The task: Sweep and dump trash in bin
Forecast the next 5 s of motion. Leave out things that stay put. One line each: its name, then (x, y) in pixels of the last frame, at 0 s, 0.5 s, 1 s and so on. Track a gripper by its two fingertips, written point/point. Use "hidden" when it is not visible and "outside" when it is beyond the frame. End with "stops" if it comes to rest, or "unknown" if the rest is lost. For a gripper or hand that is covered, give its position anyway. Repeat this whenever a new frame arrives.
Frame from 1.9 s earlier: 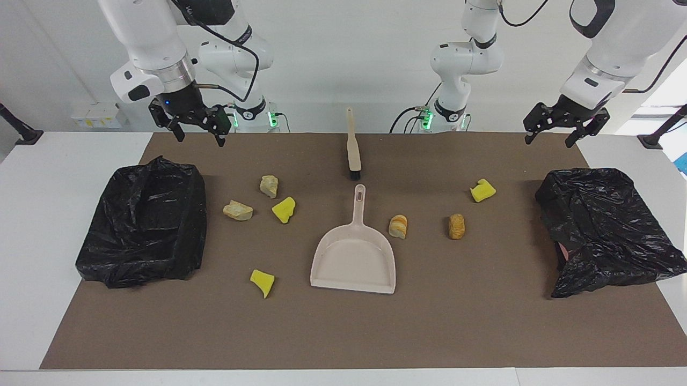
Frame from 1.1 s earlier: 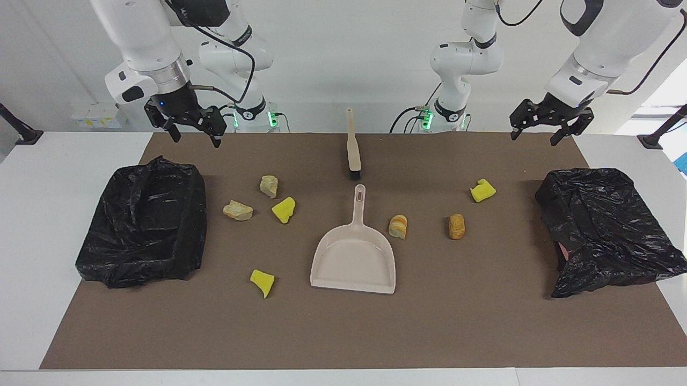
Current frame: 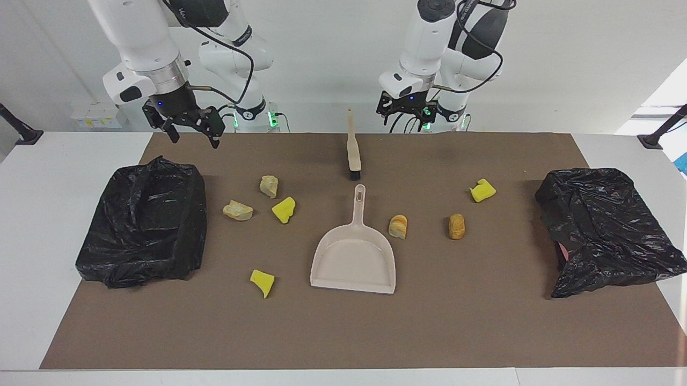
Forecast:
beige hand brush: (353, 148) (353, 148) (353, 148) (353, 148) hidden hidden hidden (403, 164) (430, 174) (478, 179) (508, 168)
robot's left gripper: (384, 123)/(415, 129) (357, 123)/(384, 127) (341, 126)/(365, 129) (337, 126)/(360, 130) (336, 129)/(360, 132) (342, 130)/(356, 132) (353, 125)/(360, 125) (376, 132)/(383, 131) (413, 152)/(420, 151) (455, 159)/(462, 156) (483, 154)/(489, 149)
robot's right gripper: (178, 140)/(215, 145) (184, 141)/(221, 145) (210, 151)/(248, 153) (271, 181)/(306, 183) (317, 206)/(349, 210) (343, 212)/(374, 215) (345, 212)/(371, 215) (350, 212)/(363, 213) (351, 212)/(361, 212) (332, 218)/(342, 214) (314, 228)/(320, 220)

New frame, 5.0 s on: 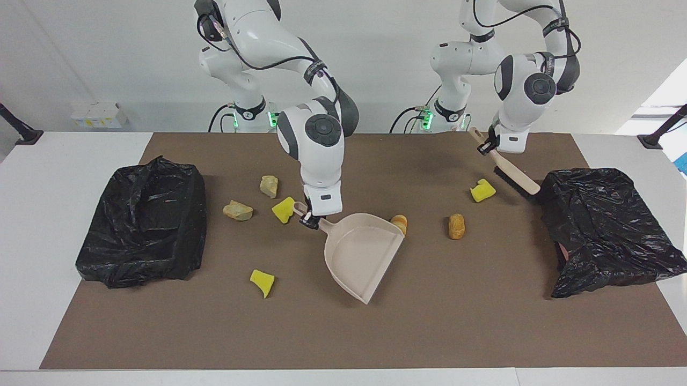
beige dustpan: (359, 251) (347, 240) (345, 239) (345, 239) (345, 239) (345, 239) (345, 239) (344, 239) (344, 239) (343, 240) (332, 245)
beige hand brush: (509, 167) (482, 175) (458, 195) (447, 206) (411, 203) (375, 201) (381, 206) (403, 210) (388, 211) (382, 214) (395, 216)
yellow sponge piece: (483, 191) (474, 194) (445, 212) (430, 219) (391, 219) (341, 220) (349, 222) (348, 223) (348, 223) (347, 224) (337, 226)
small striped bread roll: (398, 226) (398, 226) (398, 226) (396, 227) (375, 230) (334, 234) (333, 233) (333, 233) (333, 233) (332, 233) (322, 237)
golden brown nugget: (456, 226) (456, 226) (456, 231) (443, 238) (407, 239) (383, 247) (382, 250) (380, 251) (369, 246) (358, 244) (344, 248)
robot's left gripper: (483, 154)/(489, 150) (461, 159)/(467, 155) (437, 179)/(443, 176) (434, 187)/(441, 186) (397, 185)/(404, 184) (359, 180)/(366, 181) (363, 181)/(370, 181) (400, 191)/(407, 190) (390, 199)/(398, 199) (364, 188)/(372, 188) (387, 195)/(395, 195)
robot's right gripper: (315, 227)/(321, 220) (303, 234)/(305, 225) (303, 236)/(304, 227) (304, 236)/(304, 227) (304, 236)/(304, 227) (303, 236)/(303, 227) (303, 236)/(303, 227) (303, 236)/(303, 227) (302, 236)/(302, 228) (302, 237)/(302, 228) (293, 239)/(294, 230)

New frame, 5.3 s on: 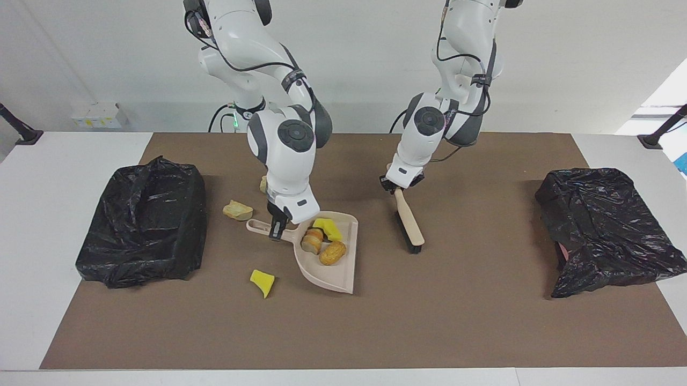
beige dustpan: (321, 249) (259, 227) (193, 204) (138, 193) (124, 194) (119, 189) (97, 177) (145, 187) (228, 214) (300, 240) (349, 253)
beige hand brush: (407, 217) (391, 192) (375, 165) (372, 161) (372, 161) (372, 161) (372, 161) (372, 161) (372, 161) (372, 161) hidden
yellow sponge piece: (327, 228) (269, 207) (205, 182) (150, 172) (147, 177) (168, 184) (177, 187) hidden (177, 187) stops
small striped bread roll: (312, 240) (252, 218) (187, 194) (131, 184) (128, 186) (148, 193) (153, 204) hidden (153, 204) stops
golden brown nugget: (333, 253) (271, 231) (203, 207) (149, 197) (142, 200) (160, 208) (172, 218) hidden (172, 218) stops
robot's left gripper: (391, 193)/(398, 192) (367, 166)/(374, 165) (361, 145)/(368, 144) (361, 151)/(378, 148) (380, 172)/(405, 166) (415, 201)/(443, 197) (458, 202)/(490, 201) (513, 174)/(547, 174) (523, 164)/(556, 165) (524, 141)/(559, 144) (513, 145)/(549, 148)
robot's right gripper: (276, 239)/(279, 230) (222, 215)/(226, 206) (139, 189)/(145, 180) (76, 178)/(82, 169) (61, 177)/(67, 168) (78, 166)/(83, 157) (45, 143)/(51, 134) (84, 149)/(94, 143) (199, 169)/(210, 165) (274, 197)/(285, 196) (342, 210)/(353, 210)

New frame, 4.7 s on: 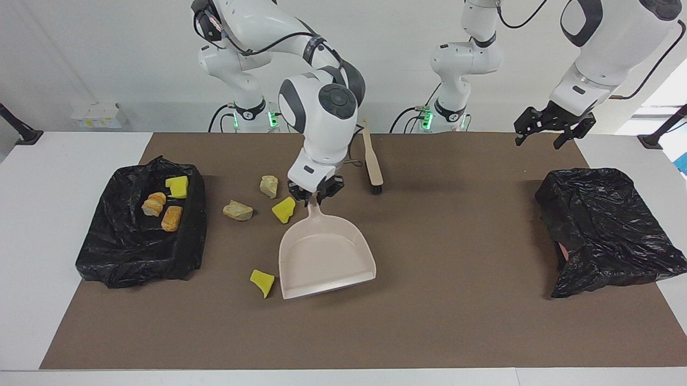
beige dustpan: (324, 250) (365, 255) (375, 254) (380, 251) (381, 252) (381, 252) (381, 252) (381, 252) (382, 252) (384, 254) (396, 262)
robot's left gripper: (520, 143)/(555, 146) (514, 145)/(550, 148) (514, 145)/(549, 148) (504, 145)/(539, 149) (489, 152)/(525, 156) (464, 179)/(498, 182) (422, 202)/(454, 202) (372, 213)/(402, 211) (359, 210)/(386, 207) (365, 209)/(374, 207) (390, 218)/(400, 218)
robot's right gripper: (305, 204)/(315, 203) (357, 213)/(367, 213) (374, 208)/(384, 208) (371, 209)/(381, 209) (369, 209)/(383, 208) (359, 183)/(383, 182) (344, 130)/(369, 128) (348, 126)/(369, 123) (359, 139)/(379, 136) (360, 139)/(375, 138) (363, 138)/(370, 138)

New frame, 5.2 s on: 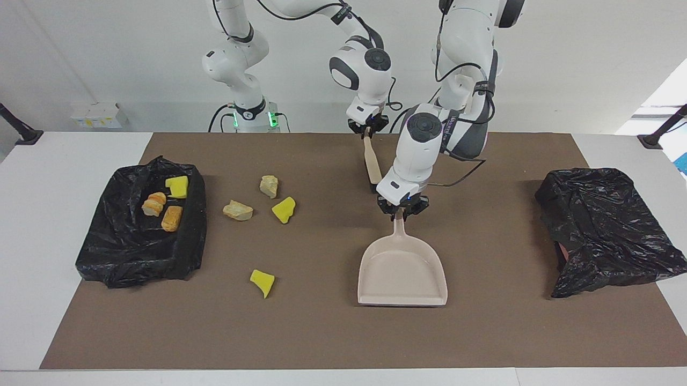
beige dustpan: (401, 266) (408, 273) (399, 256) (367, 232) (355, 213) (354, 211) (353, 212) (352, 213) (350, 215) stops
beige hand brush: (371, 160) (334, 153) (289, 157) (259, 157) (250, 161) (268, 174) (285, 186) (310, 177) (329, 176) (317, 184) (283, 193)
small beige lump: (268, 186) (268, 186) (268, 186) (268, 186) (268, 186) (279, 190) (299, 199) (323, 194) (342, 196) (347, 200) (343, 205)
yellow sponge piece: (283, 209) (283, 209) (283, 209) (283, 209) (283, 209) (285, 210) (301, 214) (327, 208) (348, 210) (355, 215) (355, 218)
robot's left gripper: (393, 219)/(403, 220) (422, 227)/(431, 231) (435, 223)/(442, 230) (411, 213)/(415, 221) (397, 198)/(399, 206) (396, 196)/(398, 204) (395, 197)/(397, 205) stops
robot's right gripper: (363, 138)/(369, 137) (333, 126)/(340, 127) (293, 128)/(300, 130) (268, 129)/(274, 132) (260, 134)/(267, 137) (277, 149)/(284, 151) (282, 161)/(290, 161) (305, 151)/(312, 151) (320, 148)/(327, 147) (321, 154)/(328, 153) (274, 163)/(282, 164)

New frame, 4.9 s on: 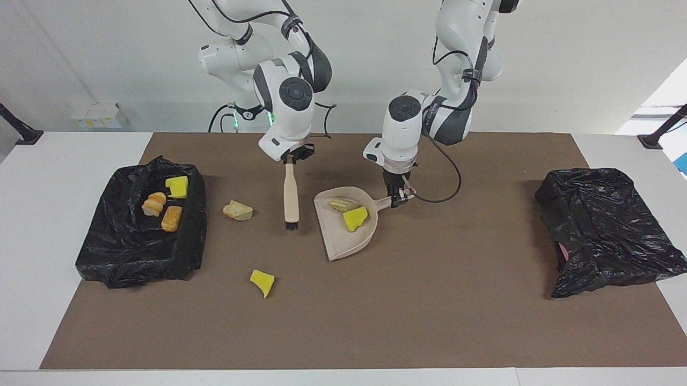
beige hand brush: (291, 193) (245, 194) (218, 190) (225, 193) (254, 204) (299, 198) (317, 196) (289, 219) (253, 260) (266, 268) (310, 242)
small beige lump: (343, 204) (342, 209) (340, 210) (337, 207) (337, 206) (348, 204) (354, 207) (358, 212) stops
yellow sponge piece: (355, 218) (355, 221) (353, 221) (351, 218) (352, 218) (355, 222) (348, 229) (351, 235) (354, 237) stops
oblong beige lump: (238, 210) (238, 210) (238, 210) (242, 210) (272, 213) (317, 205) (337, 201) (343, 204) stops
yellow sponge piece: (262, 282) (262, 282) (262, 282) (262, 282) (262, 282) (262, 282) (262, 282) (262, 282) (262, 282) (279, 273) (323, 243)
robot's right gripper: (283, 162)/(291, 162) (241, 162)/(249, 164) (220, 158)/(228, 160) (220, 163)/(228, 164) (249, 175)/(257, 176) (294, 170)/(301, 170) (311, 164)/(319, 163) (280, 187)/(288, 185) (230, 225)/(239, 223) (243, 240)/(251, 238) (291, 211)/(299, 208)

